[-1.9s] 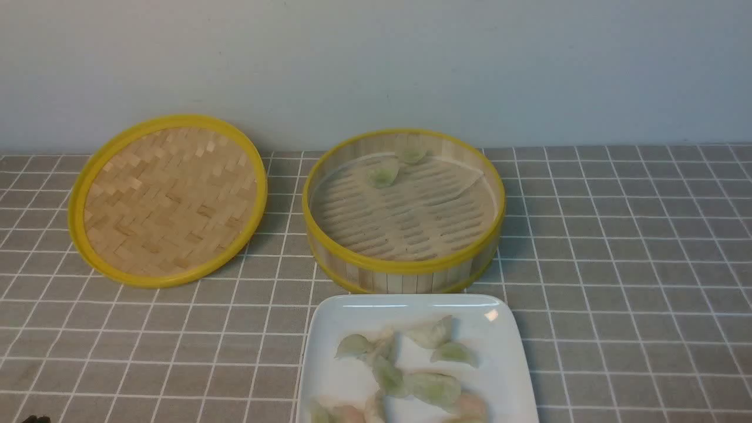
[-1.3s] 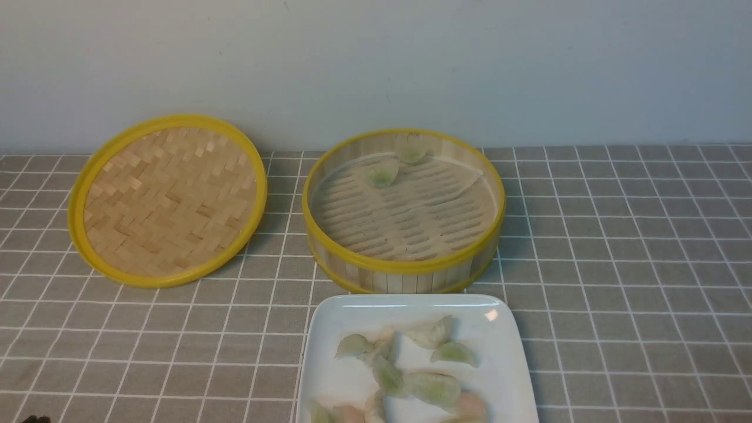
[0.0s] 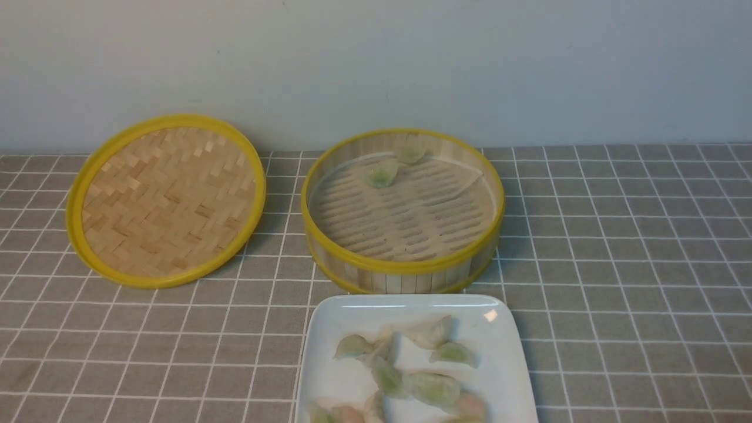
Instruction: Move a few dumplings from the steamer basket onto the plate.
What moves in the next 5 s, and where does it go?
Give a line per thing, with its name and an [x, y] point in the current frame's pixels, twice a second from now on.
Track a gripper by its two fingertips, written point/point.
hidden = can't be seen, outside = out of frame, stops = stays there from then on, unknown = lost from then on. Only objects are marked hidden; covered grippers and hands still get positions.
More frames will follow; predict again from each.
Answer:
pale green dumpling: [383, 174] [383, 174] [383, 174] [384, 173] [385, 172] [390, 161] [396, 149] [395, 105] [401, 93] hidden hidden
robot's left gripper: outside outside [221, 166]/[221, 166] [338, 102]/[338, 102] [374, 143]/[382, 148] [366, 160]/[390, 175] [378, 175]/[389, 182] [365, 85]/[380, 93] [362, 186]/[382, 196] outside outside

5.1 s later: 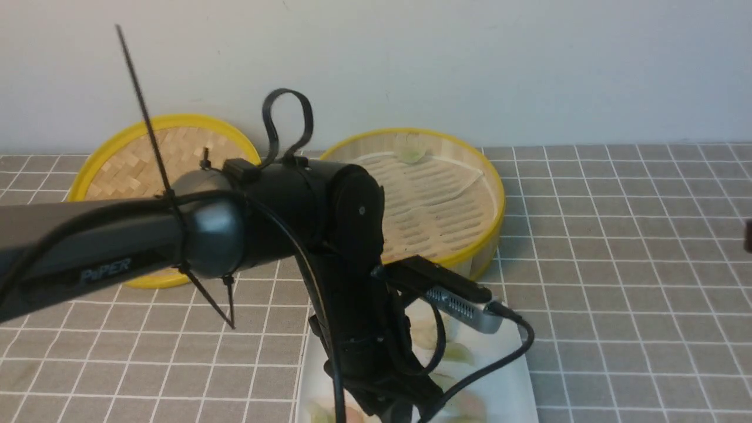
pale green dumpling: [411, 153] [411, 153] [411, 153] [411, 153] [411, 153] [410, 153] [407, 153] [409, 149] [414, 93] [452, 163] [452, 298]
robot's left gripper: [381, 412]/outside [273, 305]/[273, 305] [87, 286]/[87, 286] outside outside outside outside outside outside outside outside
robot's right gripper: outside [558, 104]/[559, 104] [441, 125]/[447, 124] [413, 161]/[431, 159] [407, 154]/[426, 147] [405, 155]/[423, 148] [415, 152]/[416, 152] [415, 148]/[415, 147] [424, 92]/[425, 92] [477, 109]/[477, 108] [468, 355]/[468, 354]

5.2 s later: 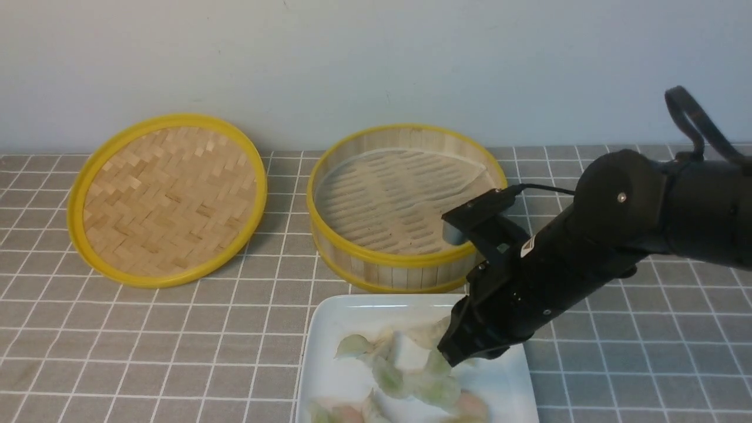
robot's left gripper: outside outside outside outside outside outside outside [46, 421]/[46, 421] outside stops
robot's right gripper: [450, 350]/[452, 349] [454, 302]/[469, 292] outside outside outside outside outside outside outside outside outside

